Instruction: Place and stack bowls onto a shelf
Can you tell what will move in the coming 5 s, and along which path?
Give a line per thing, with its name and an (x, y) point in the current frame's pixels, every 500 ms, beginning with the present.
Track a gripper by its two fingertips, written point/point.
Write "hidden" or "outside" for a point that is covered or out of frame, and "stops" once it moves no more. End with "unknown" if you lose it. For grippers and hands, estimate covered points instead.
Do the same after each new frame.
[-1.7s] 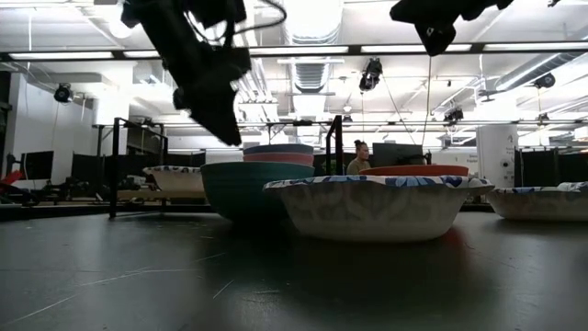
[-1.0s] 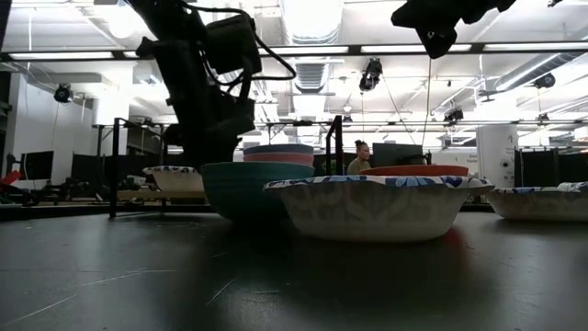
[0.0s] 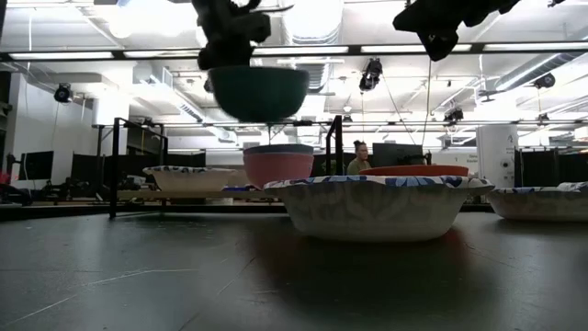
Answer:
teal bowl: (259, 94) (262, 106) (270, 129) (276, 139) (276, 145) (276, 148) stops
left gripper: (235, 80)/(231, 78) (241, 97)/(237, 95) (252, 123)/(248, 121) (259, 132)/(254, 130) (262, 129)/(256, 128) (259, 131)/(253, 130) (253, 134)/(249, 134) (248, 138)/(244, 137) (236, 105)/(233, 107) (223, 63)/(221, 69) (210, 28)/(208, 37)
right gripper: (393, 25)/(435, 62) (394, 26)/(435, 61) (394, 26)/(435, 61) (394, 26)/(435, 61) (394, 26)/(435, 61) (392, 24)/(435, 60) (389, 22)/(436, 60) (386, 21)/(436, 60) (353, 39)/(390, 68) (314, 64)/(332, 78) (280, 94)/(284, 97)

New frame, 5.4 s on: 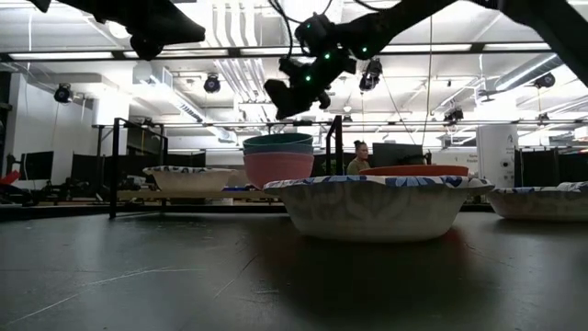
blue-patterned paper bowl: (378, 208) (378, 208) (378, 208) (378, 208) (378, 208) (378, 208) (378, 208) (378, 208) (378, 208) (365, 204) (333, 195)
left gripper: (205, 30)/(204, 40) (204, 35)/(202, 44) (204, 35)/(202, 44) (204, 34)/(203, 44) (205, 33)/(204, 43) (207, 32)/(205, 42) (237, 44)/(235, 56) (276, 61)/(272, 74) (296, 139)/(283, 144) (303, 182)/(288, 183) (291, 173)/(282, 172)
right gripper: (276, 117)/(279, 120) (277, 137)/(280, 141) (277, 139)/(281, 142) (276, 131)/(280, 134) (274, 110)/(277, 113) (272, 89)/(274, 92) (319, 69)/(340, 84) (379, 50)/(423, 79) (384, 66)/(426, 88) (387, 76)/(427, 94) (387, 77)/(427, 94)

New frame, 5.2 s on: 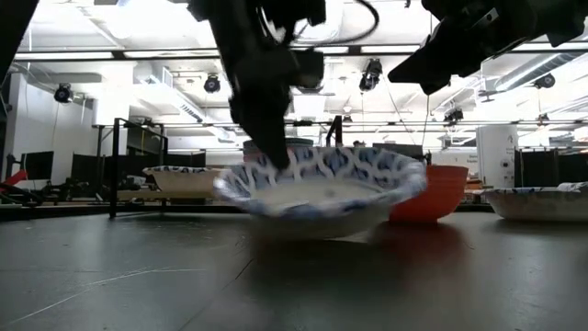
blue-patterned paper bowl: (320, 191) (276, 176) (232, 161) (188, 146) (187, 167) (187, 167) (187, 168) (192, 170) (192, 170) (191, 174) (191, 176)
left gripper: (287, 169)/(280, 168) (248, 156)/(243, 155) (209, 143)/(205, 143) (171, 131)/(168, 130) (175, 141)/(169, 140) (165, 147)/(160, 146) (153, 155)/(150, 154) (166, 161)/(163, 160) (202, 143)/(198, 142) (190, 163)/(186, 162) (201, 143)/(197, 143)

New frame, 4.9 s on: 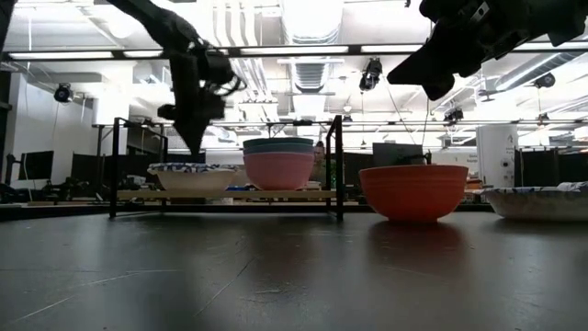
orange bowl: (413, 193) (413, 193) (413, 193) (410, 191) (404, 186) (385, 174) (347, 150) (309, 126) (285, 115) (281, 125) (279, 133)
left gripper: (197, 155)/(193, 154) (218, 94)/(215, 97) (240, 33)/(237, 40) (242, 11)/(238, 20) (231, 16)/(227, 25) (220, 18)/(215, 26) (209, 15)/(205, 23) (198, 11)/(195, 20) (191, 9)/(188, 19) stops
right gripper: (386, 79)/(432, 100) (392, 90)/(421, 104) (398, 101)/(410, 108) (400, 123)/(403, 126) (398, 151)/(399, 155) (381, 159)/(380, 163) (342, 136)/(341, 140) (302, 112)/(302, 118) (277, 100)/(277, 106) (275, 105)/(275, 110) (268, 110)/(268, 114)

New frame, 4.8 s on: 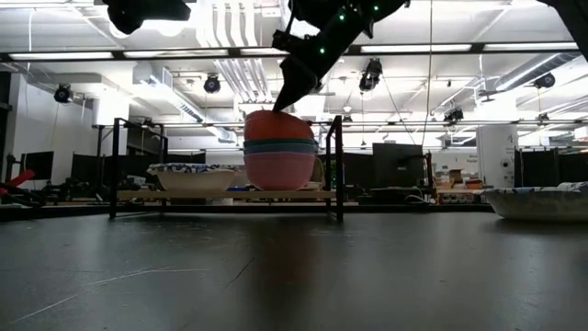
orange bowl: (278, 131) (279, 135) (279, 139) (279, 142) stops
blue-patterned paper bowl: (546, 203) (546, 203) (546, 203) (546, 203) (546, 203) (546, 203) (546, 203) (546, 203) (544, 201) (507, 176) (420, 123)
left gripper: (191, 10)/(188, 20) (191, 12)/(188, 23) (190, 15)/(188, 25) (190, 15)/(188, 25) (190, 16)/(188, 25) (190, 15)/(188, 24) (191, 14)/(188, 24) (191, 13)/(188, 23) (192, 10)/(189, 20) (203, 5)/(200, 14) (226, 1)/(223, 8)
right gripper: (274, 109)/(274, 113) (259, 111)/(260, 115) (243, 114)/(246, 118) (246, 108)/(249, 112) (248, 101)/(253, 106) (329, 90)/(333, 94) (424, 118)/(429, 122) (486, 169)/(495, 171) (496, 194)/(506, 194) (474, 160)/(481, 158) (418, 70)/(431, 64)

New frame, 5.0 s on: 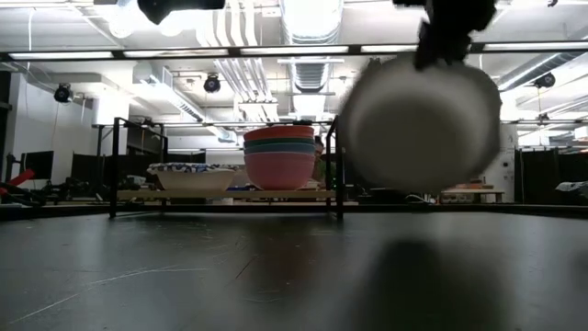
blue-patterned paper bowl: (420, 123) (377, 92) (375, 91) (373, 95) (342, 91) (268, 62) (216, 64) (197, 115) (194, 141) (193, 148) (193, 152)
left gripper: (226, 1)/(223, 8) outside (310, 33)/(309, 44) (316, 47)/(311, 54) (289, 40)/(283, 45) (227, 17)/(216, 17) (192, 24)/(175, 25) (197, 78)/(170, 86) (202, 109)/(172, 117) (196, 103)/(179, 106) (196, 81)/(192, 86)
right gripper: (418, 70)/(431, 64) (397, 27)/(407, 23) (395, 26)/(404, 23) (391, 19)/(413, 26) (394, 8)/(429, 27) (409, 6)/(425, 15) (417, 9)/(422, 11) (413, 18)/(418, 20) (413, 21)/(417, 24) (414, 24)/(418, 27) (415, 29)/(421, 31)

